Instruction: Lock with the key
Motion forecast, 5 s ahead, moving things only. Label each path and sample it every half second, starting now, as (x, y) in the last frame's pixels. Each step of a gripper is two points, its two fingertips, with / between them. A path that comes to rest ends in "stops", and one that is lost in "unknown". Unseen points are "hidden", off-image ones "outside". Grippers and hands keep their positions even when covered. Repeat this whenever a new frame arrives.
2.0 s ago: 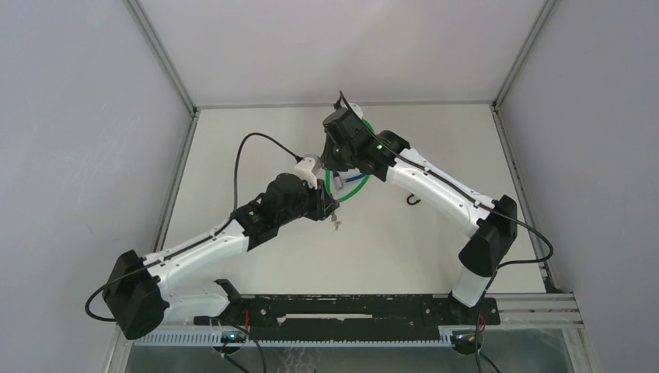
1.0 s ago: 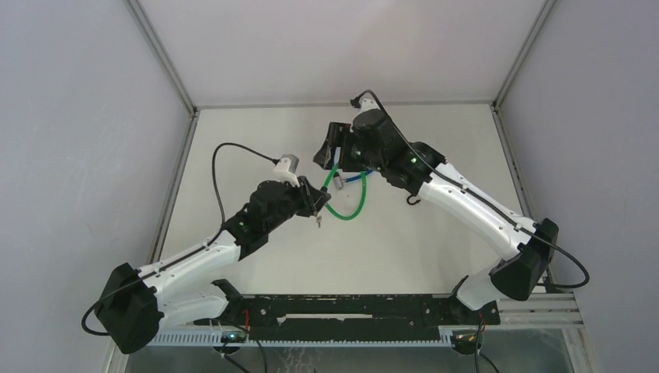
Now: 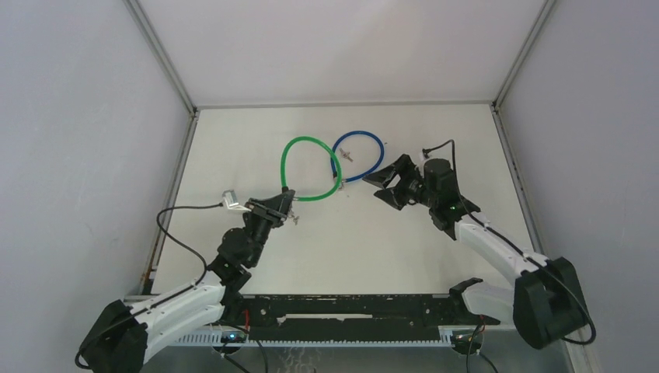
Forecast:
green cable lock: (310, 170) (301, 177) (302, 184) (304, 174) (303, 145) (304, 135) (307, 136) (306, 140) (300, 138) (290, 133) (285, 131)
small silver keys: (293, 216) (289, 215) (293, 218) (298, 211) (299, 191) (298, 186) (298, 189) (297, 192) (297, 193) (297, 191) (293, 189)
robot's left gripper: (289, 191)/(291, 189) (284, 195)/(285, 192) (288, 202)/(287, 198) (297, 190)/(296, 186) (291, 163)/(291, 161) (289, 160)/(289, 158) (291, 165)/(290, 163) (290, 167)/(289, 165) (289, 169)/(288, 167) (288, 168)/(286, 166) (281, 164)/(280, 162)
robot's right gripper: (366, 178)/(375, 192) (358, 181)/(367, 198) (337, 194)/(340, 210) (321, 186)/(323, 205) (366, 147)/(367, 162) (359, 154)/(366, 164) (347, 141)/(351, 149) (340, 136)/(341, 141) (332, 137)/(332, 137) (322, 126)/(322, 126) (316, 124)/(316, 124)

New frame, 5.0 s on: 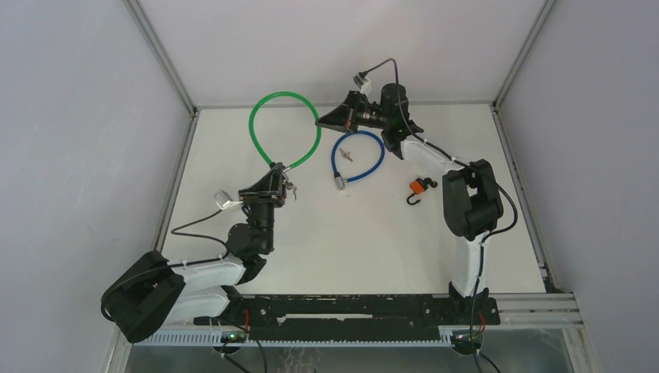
green cable lock: (284, 131) (285, 132) (287, 135) (285, 143) (283, 144) (287, 140) (289, 144) (294, 166) (299, 170) (297, 167) (290, 179)
small silver keys: (292, 189) (293, 189) (293, 190) (287, 193) (286, 193) (284, 196) (284, 199) (292, 207) (296, 210) (290, 210) (286, 216)
robot's left gripper: (282, 164)/(280, 162) (284, 165)/(282, 163) (284, 167)/(282, 165) (277, 170)/(276, 167) (275, 170)/(274, 167) (275, 169)/(274, 168) (276, 173)/(274, 171) (284, 186)/(283, 183) (290, 190)/(289, 187) (283, 188)/(281, 185) (279, 199)/(278, 195)
robot's right gripper: (316, 124)/(316, 124) (316, 125)/(316, 125) (317, 129)/(318, 129) (309, 152)/(314, 158) (316, 160)/(323, 168) (315, 191)/(323, 190) (326, 169)/(327, 175) (358, 177)/(365, 190) (330, 217)/(343, 204) (309, 228)/(321, 208) (293, 217)/(303, 201)

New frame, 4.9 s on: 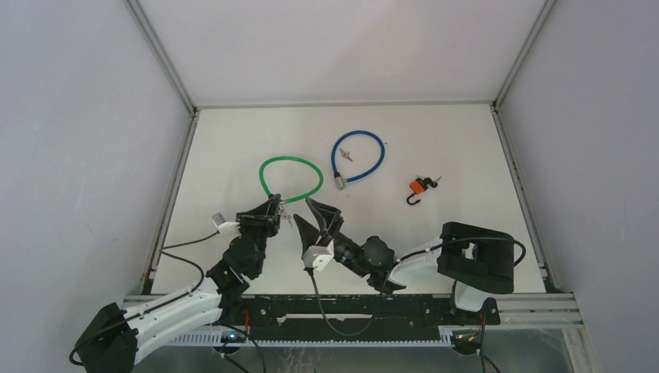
green cable lock: (290, 179) (290, 176) (298, 166) (311, 153) (340, 144) (374, 153) (386, 173) (394, 183) (396, 184) (398, 186) (402, 188)
small silver keys: (286, 216) (285, 216) (290, 213) (299, 208) (321, 195) (345, 196) (347, 207) (349, 212) (351, 214) (352, 216) (358, 214)
robot's left gripper: (278, 197)/(277, 194) (279, 196)/(278, 193) (285, 188)/(285, 187) (295, 182)/(295, 181) (319, 166)/(320, 165) (353, 168)/(354, 166) (361, 186)/(361, 184) (362, 190)/(362, 188) (363, 192)/(363, 190) (363, 192)/(363, 190) (359, 193)/(359, 185)
robot's right gripper: (294, 215)/(304, 199) (296, 223)/(303, 205) (321, 193)/(328, 182) (364, 179)/(372, 189) (381, 134)/(393, 145) (379, 135)/(397, 139) (387, 138)/(407, 134) (371, 156)/(381, 169) (359, 160)/(363, 167) (361, 162)/(362, 163) (372, 164)/(373, 165)

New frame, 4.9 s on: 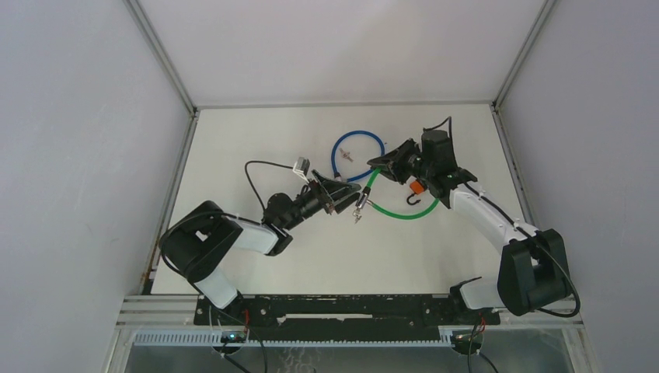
green cable lock: (402, 188) (407, 188) (411, 194) (406, 188) (406, 188) (406, 188) (406, 187) (408, 184) (409, 177) (410, 171) (411, 168)
small silver keys: (357, 214) (363, 213) (360, 210) (356, 203) (357, 202) (357, 201) (358, 201) (361, 199) (360, 194) (359, 191) (362, 188)
robot's left gripper: (360, 192)/(360, 184) (342, 203)/(345, 194) (334, 201)/(346, 199) (342, 203)/(350, 201) (349, 194)/(355, 192) (354, 196)/(357, 195) (357, 194)/(358, 194) (360, 189)/(360, 189) (359, 184)/(359, 184) (357, 178)/(357, 178) (358, 177)/(358, 177)
robot's right gripper: (371, 163)/(372, 165) (381, 161)/(381, 163) (386, 164)/(387, 165) (385, 156)/(385, 158) (385, 156)/(385, 158) (385, 156)/(385, 158) (383, 155)/(383, 157) (384, 151)/(385, 153) (387, 145)/(387, 146) (387, 137)/(387, 138) (383, 134)/(383, 134)

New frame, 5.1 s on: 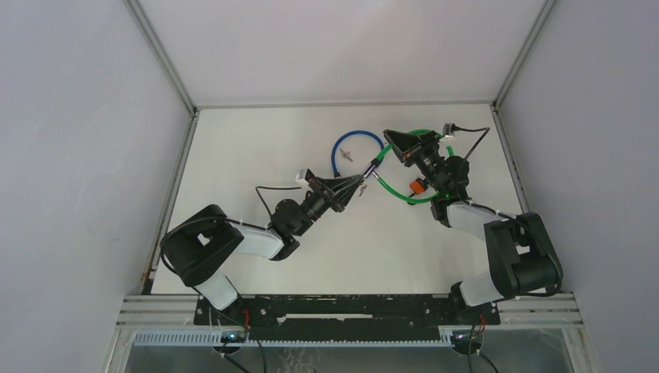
green cable lock: (411, 167) (411, 166) (409, 177) (411, 183) (411, 189) (410, 189) stops
small silver keys: (362, 188) (362, 196) (365, 207) (367, 209) (365, 208) (364, 208) (363, 211) (362, 206) (359, 206) (359, 206) hidden
robot's left gripper: (360, 175)/(360, 175) (361, 182)/(352, 168) (344, 198)/(355, 190) (340, 205)/(358, 209) (350, 202)/(364, 206) (357, 202)/(364, 204) (365, 199)/(365, 199) (360, 201)/(365, 202) (359, 203)/(359, 203) stops
robot's right gripper: (384, 132)/(384, 133) (384, 137)/(384, 138) (384, 150)/(385, 151) (385, 154)/(385, 156) (384, 158)/(384, 160) (383, 159)/(384, 160) (382, 159)/(382, 161) stops

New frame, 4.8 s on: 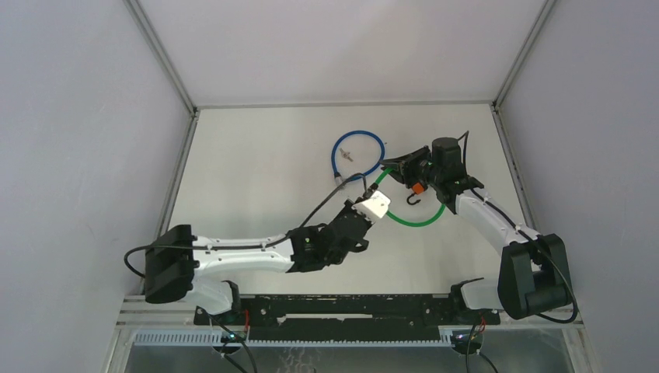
green cable lock: (408, 193) (408, 194) (409, 201) (419, 189) (424, 182) (421, 182) stops
small silver keys: hidden (364, 209) hidden hidden (375, 188) hidden hidden hidden hidden hidden hidden
robot's left gripper: (362, 205)/(362, 205) (363, 207)/(363, 207) (364, 218)/(364, 218) (347, 249)/(347, 249) (326, 214)/(348, 228) (346, 192)/(370, 208) (357, 185)/(376, 198) (358, 185)/(370, 193) (365, 186)/(369, 189) (369, 189)/(369, 189) (372, 198)/(372, 198)
robot's right gripper: (382, 164)/(382, 166) (383, 165)/(383, 167) (383, 171)/(384, 173) (405, 148)/(405, 150) (401, 148)/(401, 150) (398, 149)/(398, 151) stops

